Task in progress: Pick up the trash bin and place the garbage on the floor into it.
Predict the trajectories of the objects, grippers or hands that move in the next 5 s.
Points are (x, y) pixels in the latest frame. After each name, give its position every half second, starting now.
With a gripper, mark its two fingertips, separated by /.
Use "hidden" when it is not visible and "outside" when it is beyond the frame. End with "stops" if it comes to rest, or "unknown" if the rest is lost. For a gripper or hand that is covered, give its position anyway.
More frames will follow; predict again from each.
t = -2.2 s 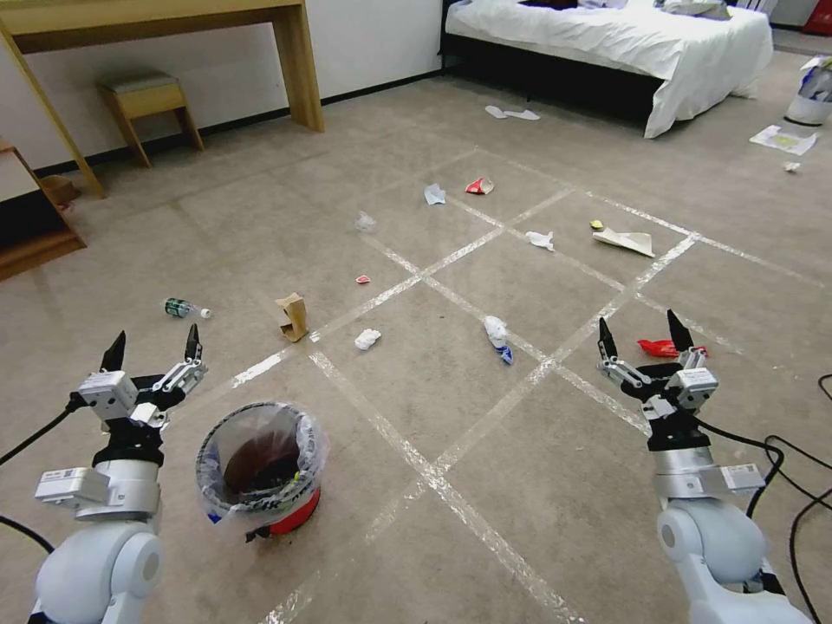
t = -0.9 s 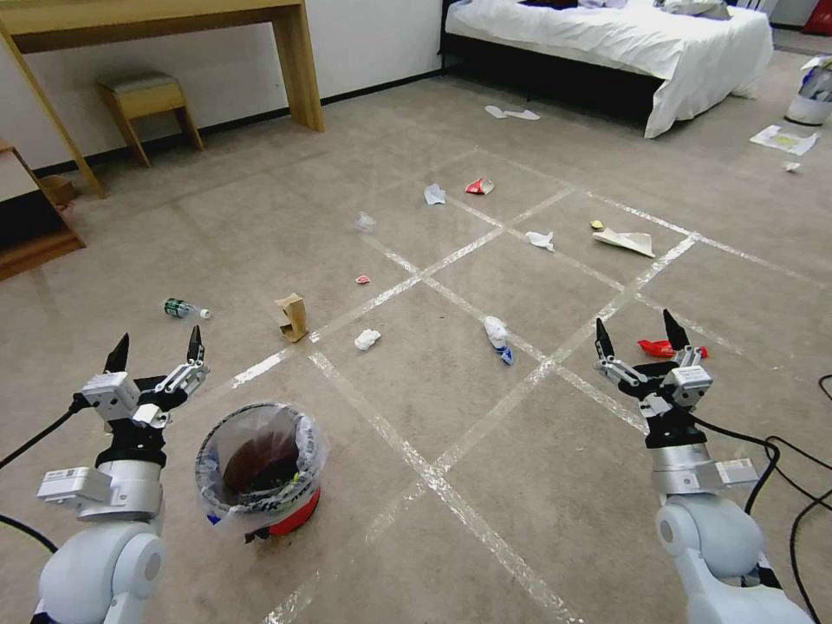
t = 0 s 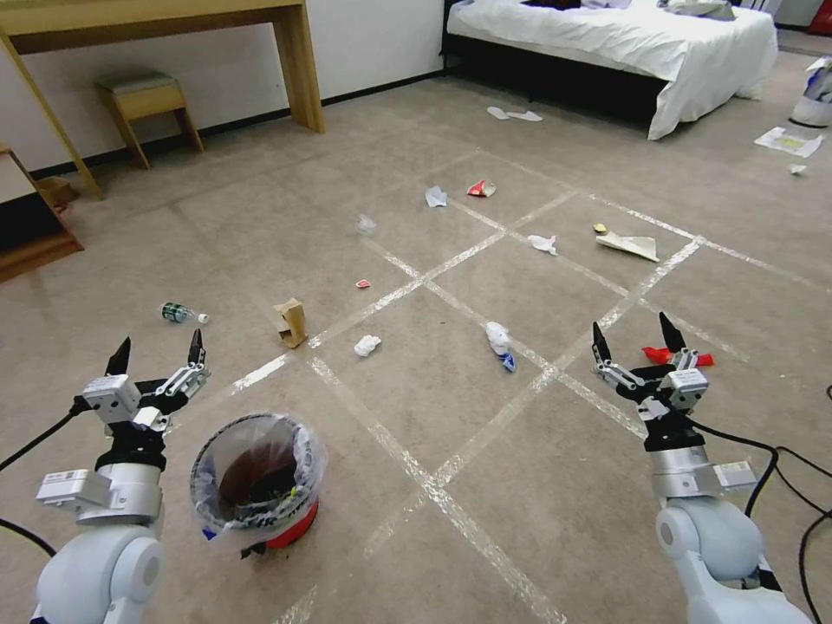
robot's left gripper: (131, 346)/(202, 336) (113, 364)/(187, 351) (121, 443)/(193, 422) (112, 480)/(179, 454) (122, 499)/(181, 462) (199, 503)/(249, 469) (204, 486)/(252, 456) (174, 486)/(225, 455) (159, 498)/(212, 467) (173, 508)/(224, 479) (170, 523)/(222, 494)
robot's right gripper: (665, 317)/(598, 326) (666, 316)/(599, 325) (666, 314)/(600, 323) (672, 320)/(605, 329) (667, 325)/(601, 334) (669, 331)/(603, 340) (673, 335)/(605, 344) (673, 335)/(605, 344) (668, 334)/(601, 343) (672, 332)/(605, 341) (673, 330)/(604, 340)

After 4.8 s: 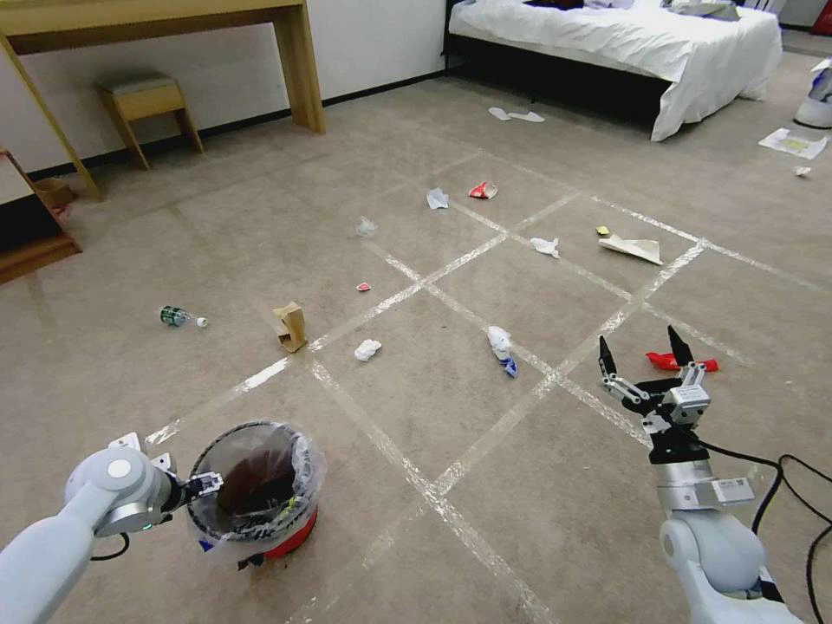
red trash bin with plastic liner: (255, 493) (255, 493) (250, 493) (245, 493) (242, 490) (240, 473) (239, 455) stops
crumpled white and blue plastic bag: (502, 350) (502, 350) (502, 350) (502, 350) (502, 350) (502, 350) (502, 350) (503, 357) (505, 367) (509, 380) (513, 393)
robot's left gripper: (172, 518)/(224, 489) (172, 524)/(219, 499) (188, 516)/(205, 507) (196, 515)/(197, 514) (190, 508)/(190, 508) (194, 484)/(194, 484) stops

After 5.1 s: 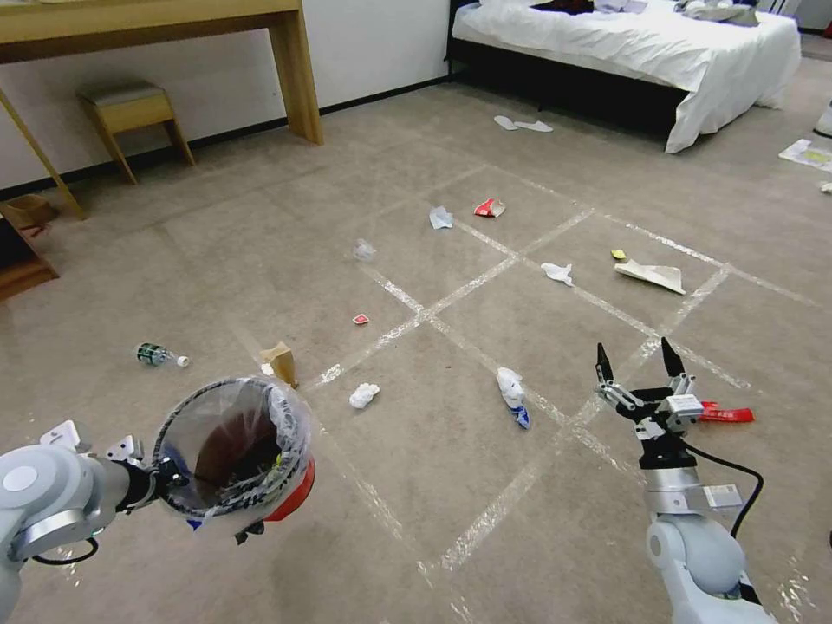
red trash bin with plastic liner: (235, 456) (236, 456) (236, 456) (237, 456) (237, 455) (238, 454) (240, 455) (243, 457) (243, 464) (244, 470) (245, 476)
crumpled white and blue plastic bag: (514, 395) (517, 417) (521, 439) (525, 460) (531, 482) (533, 491) stops
robot's left gripper: (187, 482)/(187, 482) (188, 482)/(188, 482) (189, 482)/(189, 482) (189, 482)/(190, 482) (189, 482)/(189, 482) (190, 480)/(190, 480) (193, 482)/(193, 482) (198, 485)/(198, 485) (197, 492)/(197, 492) (197, 496)/(197, 496) (200, 501)/(200, 501)
robot's right gripper: (666, 342)/(602, 347) (665, 343)/(602, 348) (663, 343)/(600, 349) (664, 343)/(601, 349) (661, 343)/(599, 350) (668, 340)/(604, 345) (673, 327)/(607, 335) (625, 399)/(586, 429) (609, 459)/(565, 474) (586, 488)/(543, 497) (567, 494)/(524, 494)

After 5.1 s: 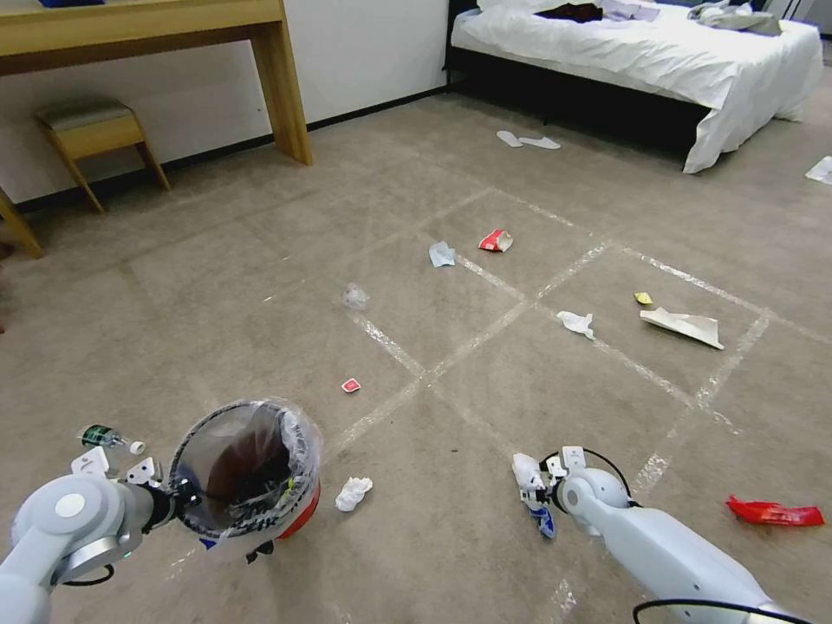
red trash bin with plastic liner: (246, 477) (246, 478) (246, 479) (245, 475) (247, 470) (248, 465) (269, 459) (290, 463) (289, 470) stops
crumpled white and blue plastic bag: (533, 493) (532, 492) (530, 491) (531, 479) (536, 448) (541, 417) (514, 290) (427, 272) (330, 333) (286, 384) (265, 424)
robot's left gripper: (200, 502)/(200, 501) (199, 504)/(199, 504) (200, 505)/(200, 504) (197, 501)/(198, 501) (197, 496)/(197, 496) (202, 490)/(202, 490) (228, 480)/(228, 479) (246, 485)/(246, 485) (243, 494)/(243, 493) stops
robot's right gripper: (565, 490)/(523, 489) (547, 484)/(507, 481) (548, 481)/(508, 476) (535, 478)/(512, 475) (536, 477)/(534, 477) (542, 413)/(542, 413) (535, 236)/(535, 236) (430, 256)/(430, 256) (326, 327)/(325, 328) (283, 392)/(283, 393) (266, 419)/(266, 419)

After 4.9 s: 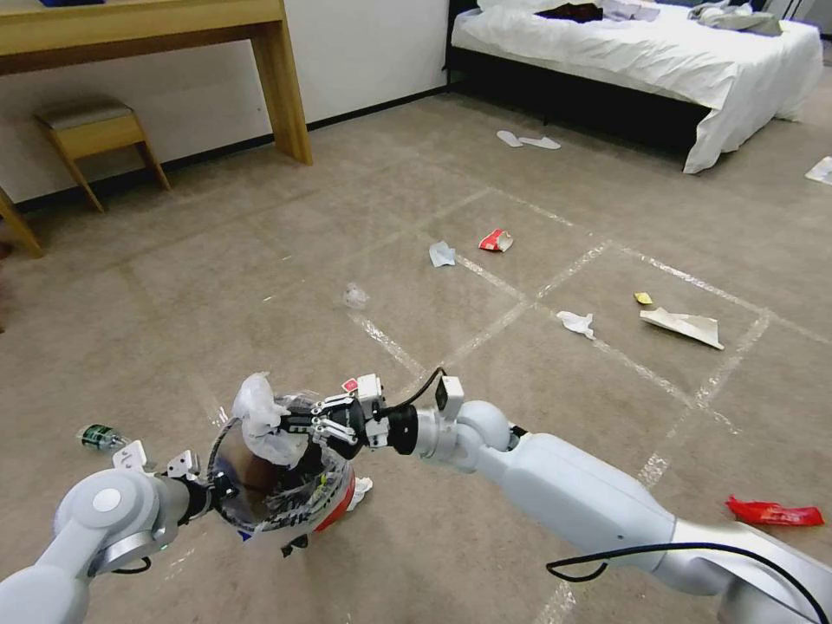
red trash bin with plastic liner: (282, 471) (282, 472) (280, 471) (278, 471) (272, 472) (266, 473) (254, 474) (254, 476) (263, 473) stops
crumpled white and blue plastic bag: (266, 423) (257, 428) (259, 435) (261, 442) (262, 465) (263, 487) (252, 499) (252, 499) (263, 499) stops
robot's left gripper: (238, 493)/(238, 493) (239, 496)/(239, 496) (236, 494)/(236, 494) (234, 493)/(234, 493) (232, 494)/(232, 494) (227, 496)/(227, 496) (207, 497)/(207, 496) (206, 497)/(207, 497) (218, 498)/(218, 498) (219, 502)/(219, 501) (215, 496)/(215, 496)
robot's right gripper: (271, 418)/(271, 418) (261, 422)/(261, 422) (261, 419)/(258, 431) (271, 408)/(261, 451) (279, 400)/(266, 456) (288, 367)/(273, 421) (441, 238)/(404, 265) (586, 270)/(532, 277) (623, 334)/(564, 336) (614, 363)/(554, 368) (619, 362)/(560, 366)

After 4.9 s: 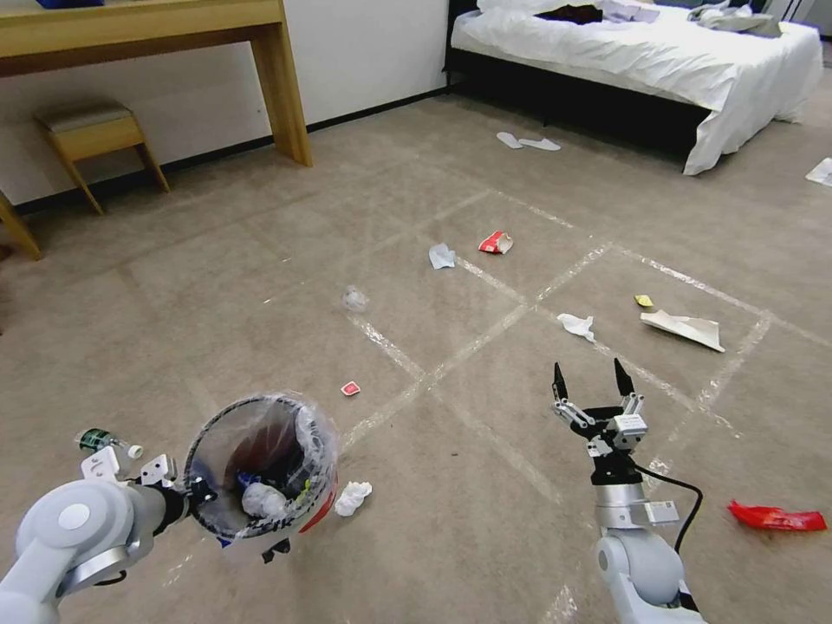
robot's right gripper: (618, 363)/(558, 367) (614, 363)/(555, 366) (612, 364)/(554, 367) (608, 364)/(550, 367) (607, 362)/(549, 365) (605, 364)/(548, 366) (608, 364)/(551, 366) (603, 362)/(546, 365) (619, 362)/(559, 362) (710, 359)/(645, 371) (740, 396)/(715, 443)

